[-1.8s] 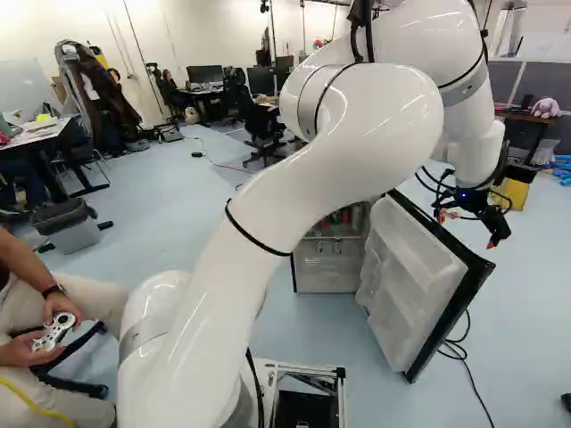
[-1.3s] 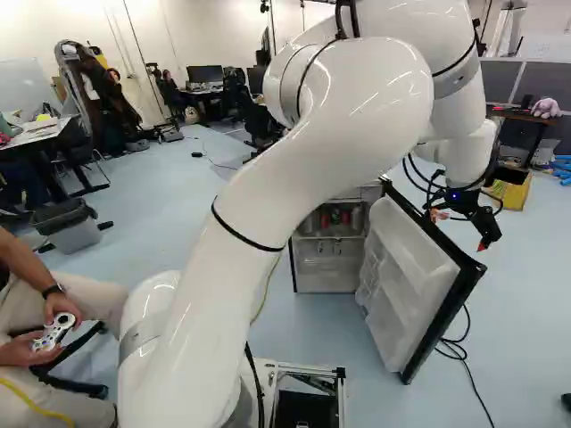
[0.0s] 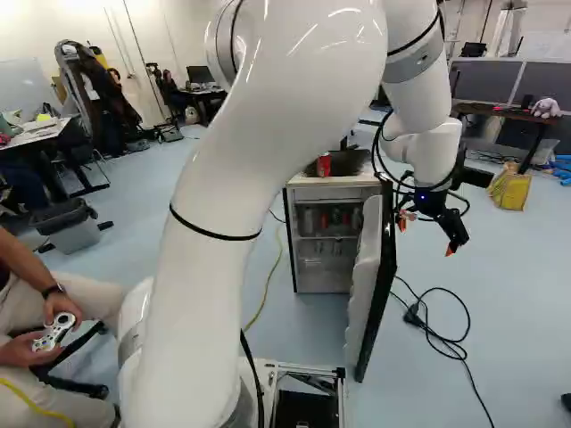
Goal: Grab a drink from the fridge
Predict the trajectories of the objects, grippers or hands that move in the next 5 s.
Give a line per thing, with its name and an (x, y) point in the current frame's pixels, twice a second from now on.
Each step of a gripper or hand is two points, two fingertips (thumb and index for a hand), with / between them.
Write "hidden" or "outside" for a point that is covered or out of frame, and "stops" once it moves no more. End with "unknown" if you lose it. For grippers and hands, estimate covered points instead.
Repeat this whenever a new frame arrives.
black mini fridge door: (372, 280) (359, 278) (350, 276) (345, 271) (344, 267) (343, 263) (341, 258) (339, 255) (337, 251) (336, 248) (335, 246)
black gripper with orange tips: (401, 232)/(447, 256) (388, 234)/(432, 257) (374, 235)/(418, 259) (360, 238)/(401, 259) (343, 240)/(384, 260) (328, 240)/(368, 259) (316, 237)/(356, 253) (308, 231)/(347, 244) (304, 223)/(343, 234) (302, 215)/(342, 225) (302, 211)/(340, 220)

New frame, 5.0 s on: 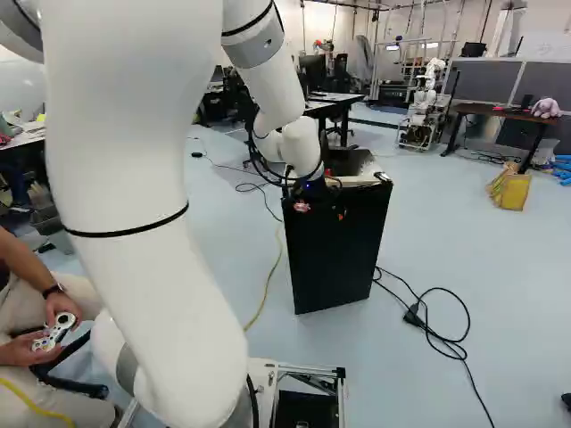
black gripper with orange tips: (302, 211)/(340, 220) (302, 213)/(340, 222) (301, 212)/(338, 221) (300, 210)/(336, 218) (299, 206)/(334, 214) (299, 202)/(332, 210) (298, 199)/(331, 207) (297, 199)/(330, 207) (292, 201)/(327, 209) (287, 198)/(324, 206) (287, 187)/(323, 195)

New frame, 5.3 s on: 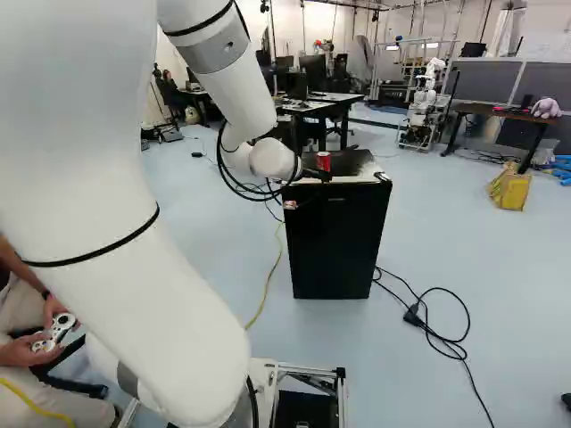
silver game controller: (54, 333) (54, 333) (54, 333) (54, 333) (54, 333) (54, 333) (54, 333) (54, 333) (54, 333) (50, 330) (43, 323)
black gripper with orange tips: (289, 180)/(326, 187) (293, 172)/(329, 178) (297, 170)/(333, 175) (302, 173)/(337, 176) (306, 171)/(340, 174) (310, 167)/(343, 169) (314, 164)/(341, 167) (319, 164)/(334, 165) (319, 158)/(335, 160) (317, 154)/(332, 156) (311, 155)/(327, 157)
hand on the left: (50, 337)/(62, 348) (48, 336)/(62, 348) (44, 333)/(62, 348) (44, 333)/(62, 348) (43, 333)/(62, 348) (42, 336)/(62, 348) (39, 342)/(62, 348) (40, 342)/(61, 347) (42, 342)/(59, 347) (41, 340)/(56, 344) (34, 332)/(50, 338)
hand on the right: (46, 328)/(76, 328) (46, 328)/(76, 328) (46, 330)/(76, 327) (48, 330)/(76, 327) (49, 329)/(76, 327) (50, 328)/(76, 327) (49, 328)/(76, 327) (49, 327)/(76, 327) (48, 327)/(76, 327) (46, 324)/(72, 325) (43, 317)/(65, 320)

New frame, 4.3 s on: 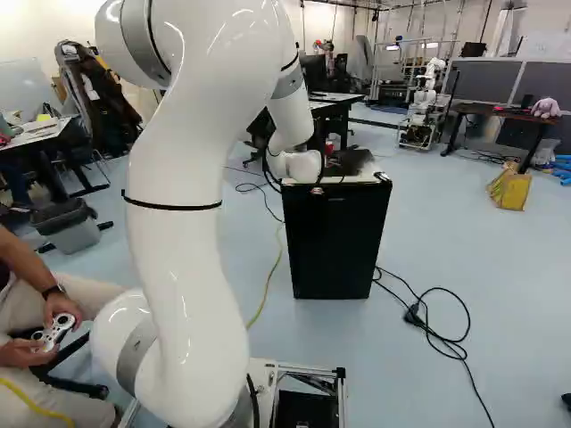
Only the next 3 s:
red soda can: (327, 152) (321, 153) (316, 154) (308, 157) (291, 166) (279, 178) (268, 192)
silver game controller: (54, 333) (46, 326) (39, 319) (32, 311) (30, 299) hidden hidden
black gripper with orange tips: (319, 153)/(335, 155) (314, 154)/(329, 156) (308, 155)/(324, 157) (300, 158)/(316, 160) (283, 167)/(301, 169) (270, 179)/(290, 181) (258, 192)/(279, 194)
hand on the left: (44, 343)/(59, 347) (37, 336)/(53, 340) (30, 328)/(46, 334) (24, 318)/(41, 325) (26, 300)/(42, 308) outside outside
hand on the right: (47, 327)/(76, 327) (44, 320)/(68, 322) (42, 313)/(61, 317) (39, 304)/(53, 310) (35, 290)/(45, 297) outside outside

